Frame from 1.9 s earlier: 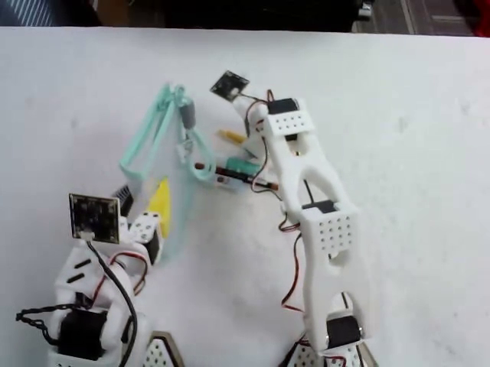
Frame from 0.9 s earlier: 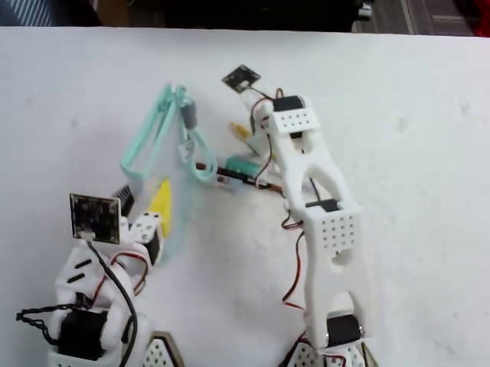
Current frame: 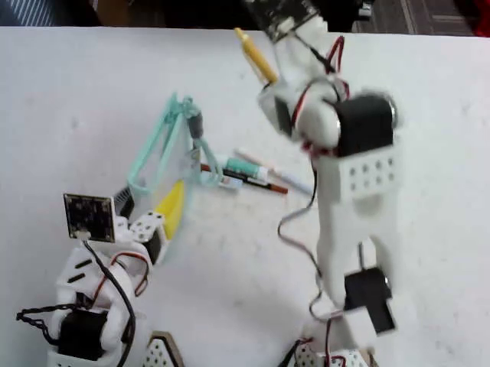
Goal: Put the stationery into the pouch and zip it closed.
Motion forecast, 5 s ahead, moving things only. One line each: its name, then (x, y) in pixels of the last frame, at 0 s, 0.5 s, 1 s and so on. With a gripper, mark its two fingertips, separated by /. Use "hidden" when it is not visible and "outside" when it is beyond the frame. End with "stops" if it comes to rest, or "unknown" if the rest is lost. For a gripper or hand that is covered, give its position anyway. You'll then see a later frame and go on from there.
yellow pen: (269, 76) (204, 95) (105, 98) (75, 89) (126, 108) (161, 130) (115, 88) (126, 91) (126, 99) (127, 108) (143, 115)
left gripper: (172, 177)/(182, 180) (180, 180)/(190, 184) (186, 183)/(195, 187) (186, 183)/(196, 188) (183, 182)/(193, 186) (182, 180)/(192, 184) (182, 180)/(192, 183) (182, 180)/(192, 183) (179, 180)/(189, 183) stops
right gripper: (264, 86)/(278, 78) (210, 113)/(223, 102) (116, 118)/(129, 103) (82, 107)/(100, 94) (124, 123)/(144, 110) (151, 137)/(169, 123) (105, 92)/(123, 82) (115, 96)/(132, 85) (119, 107)/(135, 97) (123, 118)/(138, 110) (140, 131)/(172, 107)

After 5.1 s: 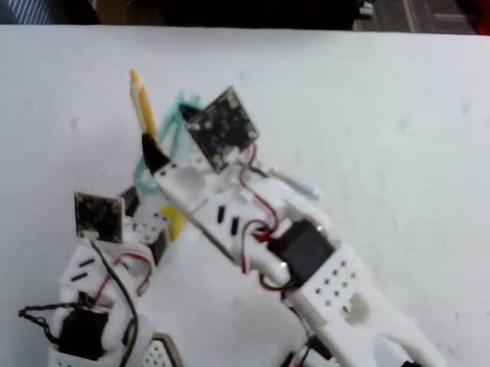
translucent teal zipper pouch: (170, 170) (171, 170) (166, 171) (157, 171) stops
yellow pen: (147, 117) (172, 128) hidden hidden hidden hidden hidden hidden hidden hidden hidden
pastel pink and blue pen: (276, 173) hidden hidden (276, 173) (276, 173) (276, 173) (277, 172) (278, 171) (279, 169) (281, 160) (285, 144)
left gripper: (178, 180)/(188, 183) (179, 180)/(189, 183) (172, 176)/(181, 179) (160, 171)/(169, 175) stops
right gripper: (144, 134)/(180, 106) (185, 110)/(227, 78) (229, 114)/(267, 86) (263, 144)/(293, 122) (266, 158)/(291, 137) (269, 171)/(289, 152) (272, 178)/(285, 164) (274, 174)/(283, 166) (275, 172)/(283, 165) (276, 162)/(285, 154) (279, 144)/(288, 138)

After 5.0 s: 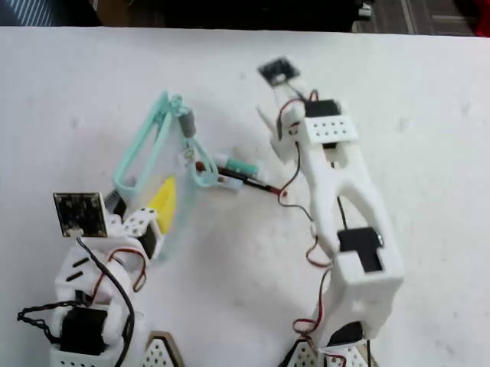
translucent teal zipper pouch: (158, 171) (163, 171) (168, 171) (170, 171) (171, 171) (170, 171) (170, 171) (168, 171) (164, 172) stops
pastel pink and blue pen: (285, 144) (255, 149) (225, 153) (182, 149) (130, 141) (124, 135) hidden hidden hidden hidden hidden
left gripper: (163, 173)/(172, 176) (169, 175)/(179, 178) (176, 177)/(186, 180) (179, 177)/(189, 181) (180, 177)/(190, 181) (180, 177)/(190, 181) (179, 177)/(189, 181) (176, 176)/(186, 180) (172, 174)/(181, 177) (167, 171)/(176, 174) (167, 171)/(176, 174)
right gripper: (279, 144)/(288, 138) (251, 155)/(264, 144) (224, 165)/(239, 151) (178, 162)/(195, 146) (121, 150)/(137, 133) (114, 141)/(129, 125) (128, 140)/(151, 115) (160, 151)/(188, 122) (210, 167)/(235, 143) (259, 183)/(283, 164) (256, 190)/(272, 169)

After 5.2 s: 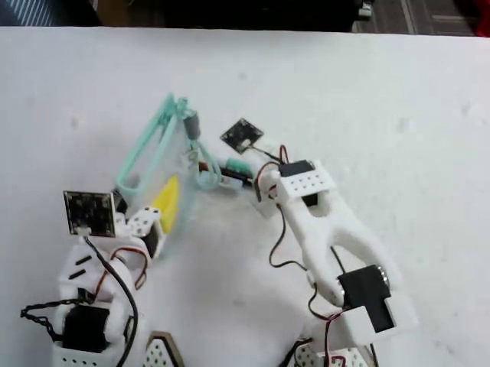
red and black marker: (242, 179) (245, 175) (268, 169) (319, 183) (335, 193) (335, 193) (335, 194) (335, 198) (321, 157) (305, 103) (235, 113)
green and white glue stick: (240, 166) hidden hidden (279, 128) stops
right gripper: (254, 193)/(267, 171) (256, 187)/(266, 173) (276, 183)/(284, 175) (332, 198)/(340, 188) (340, 205)/(351, 190) (325, 199)/(339, 181) (320, 194)/(331, 182) (321, 195)/(328, 188) (307, 154)/(318, 146) (289, 101)/(307, 92) (219, 110)/(247, 105)

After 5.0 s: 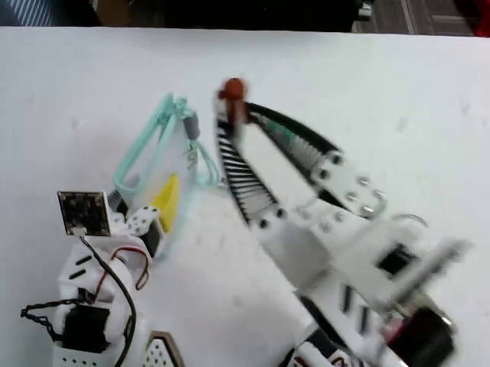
red and black marker: (235, 113) (108, 126) hidden hidden hidden hidden hidden hidden hidden hidden hidden
right gripper: (219, 110)/(247, 105) (92, 124)/(109, 109) (108, 116)/(132, 95) (124, 109)/(154, 80) (156, 97)/(191, 67) (252, 63)/(289, 55) (266, 125)/(292, 112) (269, 129)/(290, 118) (273, 134)/(287, 124) (278, 95)/(303, 85) (283, 57)/(319, 46)

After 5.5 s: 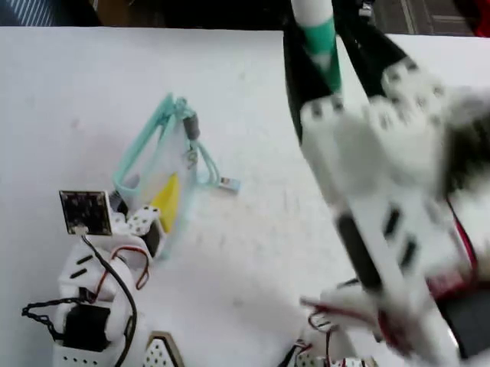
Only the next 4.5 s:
translucent teal zipper pouch: (159, 172) (159, 172) (161, 172) (163, 172) (164, 172) (164, 172) (166, 172) (166, 173) (175, 176) (164, 174)
green and white glue stick: (319, 38) (315, 61) (293, 68) (277, 97) (265, 128) (229, 110) (154, 115) (142, 131) hidden hidden
left gripper: (166, 170)/(175, 173) (166, 170)/(175, 173) (168, 170)/(178, 173) (172, 171)/(181, 175) (174, 173)/(183, 176) (174, 173)/(184, 176) (177, 174)/(187, 178) (179, 175)/(189, 179) (183, 176)/(192, 180) (161, 176)/(169, 178)
right gripper: (289, 18)/(335, 8) (288, 46)/(335, 36) (269, 61)/(310, 54) (258, 96)/(292, 93) (250, 127)/(280, 129) (212, 108)/(245, 106) (136, 114)/(165, 106) (125, 129)/(150, 117) (144, 147)/(189, 121) (208, 110)/(238, 94)

